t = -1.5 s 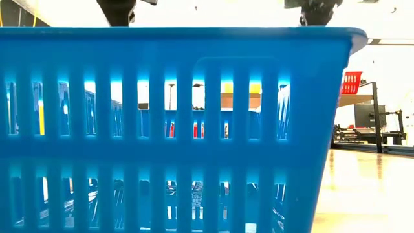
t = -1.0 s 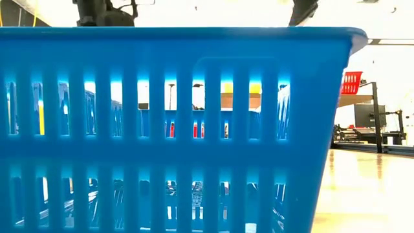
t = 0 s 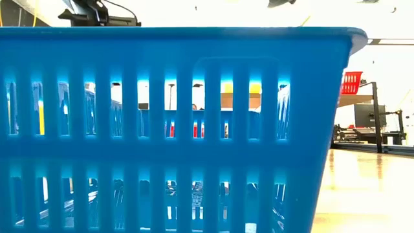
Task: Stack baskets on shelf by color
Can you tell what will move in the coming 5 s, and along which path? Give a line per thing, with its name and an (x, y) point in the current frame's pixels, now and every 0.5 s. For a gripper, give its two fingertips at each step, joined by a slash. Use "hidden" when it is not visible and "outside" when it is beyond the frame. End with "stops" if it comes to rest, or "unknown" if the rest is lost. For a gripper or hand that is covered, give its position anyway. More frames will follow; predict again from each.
robot's left gripper: (90, 113)/(98, 114) (89, 127)/(97, 126) (90, 132)/(94, 132) (99, 131)/(99, 131) (108, 89)/(108, 89) (138, 44)/(138, 44) (151, 51)/(151, 51) (156, 50)/(156, 50) (161, 46)/(161, 46) (171, 40)/(171, 40) (174, 37)/(174, 36)
robot's right gripper: (270, 3)/(268, 8) (271, 3)/(268, 7) (269, 2)/(266, 5) outside outside outside outside (181, 4)/(181, 9) (178, 13)/(179, 17) (192, 34)/(194, 37) (199, 42)/(199, 42)

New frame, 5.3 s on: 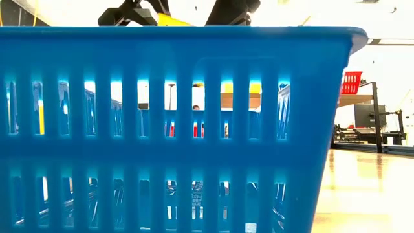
yellow plastic basket: (191, 50) (215, 57) (230, 10) hidden hidden hidden hidden (245, 80) stops
robot's left gripper: (169, 39)/(175, 34) (167, 37)/(176, 28) (164, 21)/(171, 13) (164, 22)/(171, 14) (164, 28)/(170, 21) (163, 32)/(170, 26) (163, 32)/(169, 26) (140, 42)/(147, 37) (125, 33)/(130, 26) (119, 25)/(122, 17) (119, 24)/(122, 16)
robot's right gripper: (201, 43)/(201, 43) (223, 36)/(223, 36) (245, 0)/(245, 0) (255, 15)/(255, 15) (253, 51)/(253, 51) (252, 65)/(252, 65) (252, 65)/(251, 63) (248, 40)/(249, 41) (250, 9)/(253, 17) outside outside

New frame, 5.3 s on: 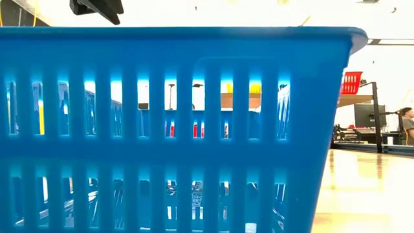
blue plastic basket: (173, 128) (173, 128) (173, 128) (173, 128) (173, 128) (194, 121) (221, 85) (238, 47) (252, 13) (274, 6) (300, 5)
robot's left gripper: (120, 25)/(123, 16) (121, 27)/(126, 19) (117, 26)/(122, 17) (114, 28)/(119, 20) (114, 30)/(119, 22) (114, 30)/(118, 23) (113, 30)/(118, 23) (114, 30)/(119, 22) (115, 29)/(118, 22) (119, 33)/(122, 26) (141, 40)/(146, 34)
robot's right gripper: outside outside outside outside outside (328, 143)/(282, 153) (319, 94)/(318, 95) outside outside outside (310, 4)/(310, 4)

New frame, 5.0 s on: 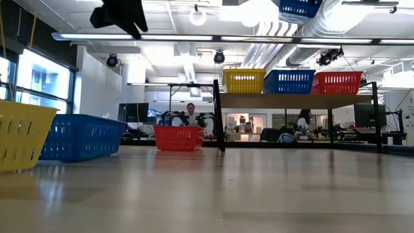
blue plastic basket: (300, 5) (292, 21) (290, 33) (288, 43) (287, 52) (286, 60) (286, 67) (287, 68) (287, 69) (288, 72) (288, 78)
robot's left gripper: (141, 40)/(146, 34) (149, 51)/(156, 47) (145, 57)/(151, 54) stops
robot's right gripper: (310, 4)/(310, 4) (307, 19)/(307, 19) (298, 34)/(298, 34) (298, 40)/(298, 40) (302, 49)/(302, 49) (300, 58)/(300, 58) (298, 65)/(298, 65) (298, 66)/(298, 66) (297, 66)/(296, 66) (299, 66)/(297, 65) (298, 60)/(297, 59)

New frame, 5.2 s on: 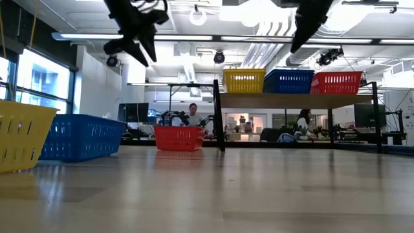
red plastic basket: (179, 138) (179, 138) (179, 138) (178, 138) (177, 137) (180, 114) (184, 84) (187, 60) stops
robot's left gripper: (147, 67)/(154, 63) (151, 101)/(158, 98) (154, 124)/(162, 123) (153, 134)/(161, 133) (158, 133)/(158, 133) (163, 101)/(163, 101) (166, 62)/(166, 61) (168, 59)/(168, 58) stops
robot's right gripper: (291, 52)/(291, 52) (287, 45)/(287, 47) (287, 45)/(287, 47) (285, 45)/(285, 46) (275, 36)/(275, 39) (248, 7)/(247, 12) (211, 3)/(210, 8) (188, 17)/(189, 21) (183, 10)/(185, 14) (175, 35)/(177, 36) (181, 61)/(183, 60)

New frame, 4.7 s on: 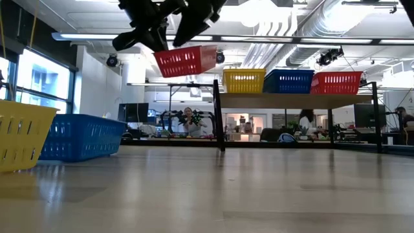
red plastic basket: (186, 61) (186, 63) (192, 63) (205, 52) (229, 25) (272, 12) (308, 27) (319, 41) (330, 56) (332, 63) (334, 70)
robot's left gripper: (168, 60)/(168, 59) (169, 59)/(170, 58) (166, 61)/(172, 57) (170, 59)/(177, 54) (175, 54)/(182, 49) (180, 50)/(186, 44) (182, 49)/(188, 43) stops
robot's right gripper: (174, 46)/(177, 46) (186, 63)/(186, 63) (193, 67)/(193, 67) (217, 46)/(217, 46) (232, 12)/(232, 12) (285, 7)/(285, 7) (326, 27)/(326, 27) (339, 46)/(339, 46) (345, 53)/(345, 53) (342, 64)/(342, 64) (343, 66)/(342, 66)

